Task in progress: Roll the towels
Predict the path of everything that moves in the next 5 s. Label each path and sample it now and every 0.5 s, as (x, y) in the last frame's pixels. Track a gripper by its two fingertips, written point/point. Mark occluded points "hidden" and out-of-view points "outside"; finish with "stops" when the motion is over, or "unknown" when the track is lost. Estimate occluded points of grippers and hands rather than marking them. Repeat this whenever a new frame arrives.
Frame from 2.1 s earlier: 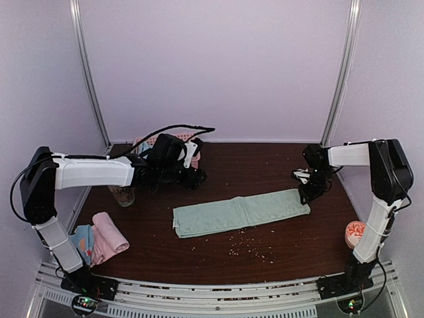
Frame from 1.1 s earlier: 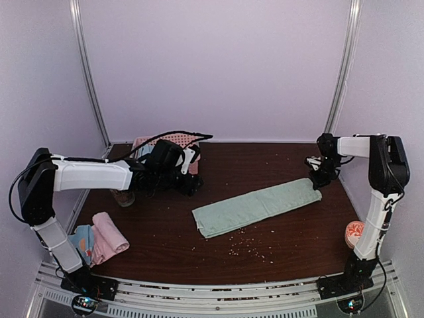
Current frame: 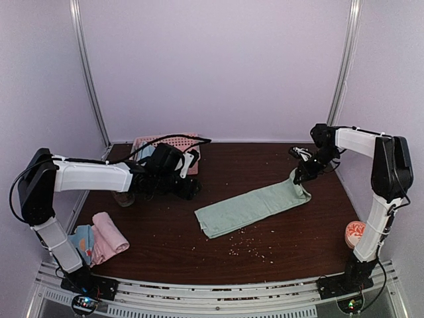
light green towel: (253, 205) (253, 206) (256, 207) (256, 207) (256, 207) (259, 205) (264, 204) (258, 205) (252, 207) (248, 208) (244, 210)
robot's left gripper: (187, 182)/(201, 189) (186, 190)/(199, 195) (188, 192)/(201, 198) (188, 193)/(201, 199) (188, 194)/(201, 199) (188, 194)/(201, 200) (188, 194)/(201, 200) (188, 194)/(201, 200) (188, 194)/(201, 200) (188, 205)/(197, 208) (194, 218)/(200, 221)
robot's right gripper: (295, 182)/(295, 182) (289, 186)/(289, 186) (313, 182)/(315, 182) (315, 179)/(322, 178) (312, 187)/(317, 185) (313, 186)/(314, 186) (318, 179)/(318, 179) (296, 181)/(296, 181) (273, 193)/(273, 193) (255, 196)/(256, 196) (241, 201)/(241, 201)

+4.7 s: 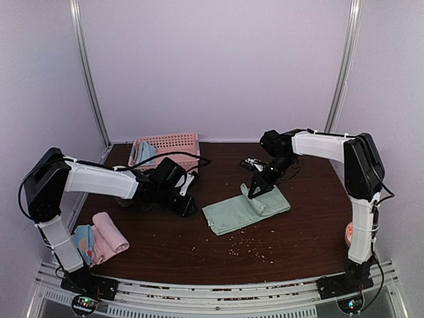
light green towel: (246, 209) (243, 210) (241, 211) (239, 212) (236, 212) (235, 213) stops
robot's left gripper: (190, 208)/(197, 211) (195, 219)/(201, 222) (196, 220)/(202, 222) (198, 220)/(204, 222) (199, 220)/(204, 222) (199, 220)/(204, 222) (196, 221)/(202, 223) (189, 209)/(195, 211) (213, 201)/(218, 203) (211, 221)/(214, 223) (206, 226)/(209, 228)
robot's right gripper: (250, 197)/(250, 197) (236, 203)/(236, 203) (227, 208)/(227, 208) (220, 209)/(220, 209) (214, 207)/(214, 207) (208, 208)/(208, 208) (206, 210)/(210, 211) (211, 198)/(217, 197) (258, 133)/(273, 129) (253, 185)/(254, 185) (254, 206)/(254, 205)

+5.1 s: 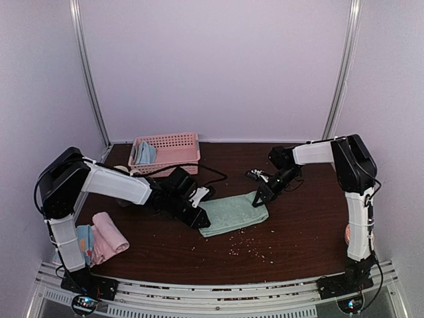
light green towel: (233, 214) (236, 215) (237, 217) (239, 219) (240, 219) (241, 220) (241, 221) (241, 221) (241, 217) (239, 215) (238, 215)
robot's left gripper: (206, 223)/(209, 225) (203, 206)/(206, 207) (203, 209)/(206, 211) (203, 209)/(206, 210) (212, 221)/(214, 222) (213, 232)/(214, 233) (213, 232)/(214, 233) (213, 232)/(214, 233) (217, 212)/(218, 213) (209, 190)/(213, 194) (219, 205)/(221, 207)
robot's right gripper: (255, 206)/(256, 206) (262, 204)/(263, 204) (268, 223)/(269, 223) (271, 227)/(272, 227) (274, 226)/(274, 226) (277, 235)/(277, 235) (271, 215)/(271, 214) (274, 211)/(274, 211) (278, 227)/(278, 227) (271, 217)/(271, 216) (241, 181)/(241, 181)

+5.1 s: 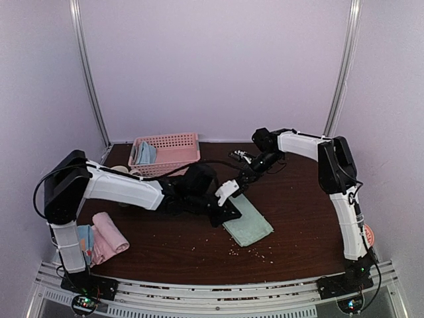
robot's left gripper: (240, 216)/(240, 216) (250, 238)/(250, 238) (240, 236)/(240, 236) (240, 186)/(246, 197) (225, 172)/(235, 188) (225, 217)/(228, 230) (217, 221)/(221, 234) (202, 214)/(210, 226) (200, 215)/(208, 226) (201, 215)/(208, 226) (225, 232)/(228, 247)
robot's right gripper: (236, 186)/(236, 186) (238, 190)/(238, 190) (244, 187)/(245, 187) (257, 132)/(259, 131) (285, 124)/(302, 120) (282, 186)/(286, 182) (267, 232)/(265, 220) (256, 240)/(253, 228) (253, 238)/(251, 227) (249, 235)/(248, 230) (247, 242)/(246, 242)

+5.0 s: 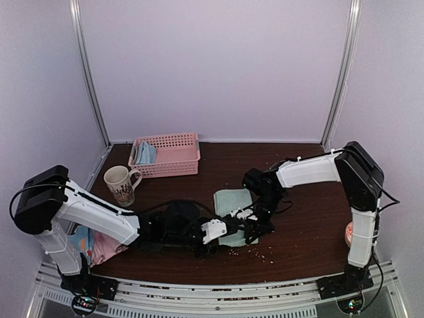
robot's left gripper: (227, 232)/(230, 247) (240, 239)/(240, 253) (240, 246)/(240, 250) (239, 247)/(239, 247) (236, 237)/(236, 237) (238, 237)/(238, 237) (238, 237)/(238, 237) (236, 236)/(238, 236) (204, 221)/(210, 223) (221, 234)/(225, 247) (240, 238)/(241, 249)
robot's right gripper: (247, 243)/(247, 242) (251, 247)/(250, 246) (250, 247)/(250, 247) (265, 222)/(261, 218) (272, 203)/(272, 197) (257, 244)/(255, 236) (247, 240)/(246, 233) (246, 241)/(244, 234) (240, 240)/(240, 238) (244, 243)/(244, 243) (248, 245)/(248, 245)

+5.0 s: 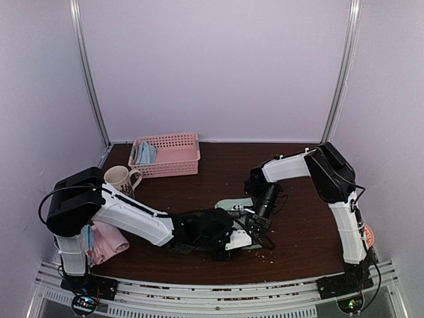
robot's left gripper: (240, 239)/(241, 249) (240, 248)/(240, 249) (237, 252)/(237, 253) (236, 244)/(236, 244) (242, 240)/(242, 241) (240, 241)/(241, 241) (240, 241)/(241, 241) (209, 222)/(216, 223) (217, 229)/(221, 242) (231, 236)/(232, 247) (231, 242)/(231, 245)
robot's right gripper: (248, 245)/(248, 245) (251, 240)/(248, 237) (244, 223)/(245, 220) (243, 200)/(245, 195) (267, 197)/(264, 187) (258, 242)/(255, 229) (247, 243)/(246, 238) (242, 247)/(241, 246) (239, 241)/(239, 240) (239, 240)/(239, 240) (244, 236)/(243, 234)

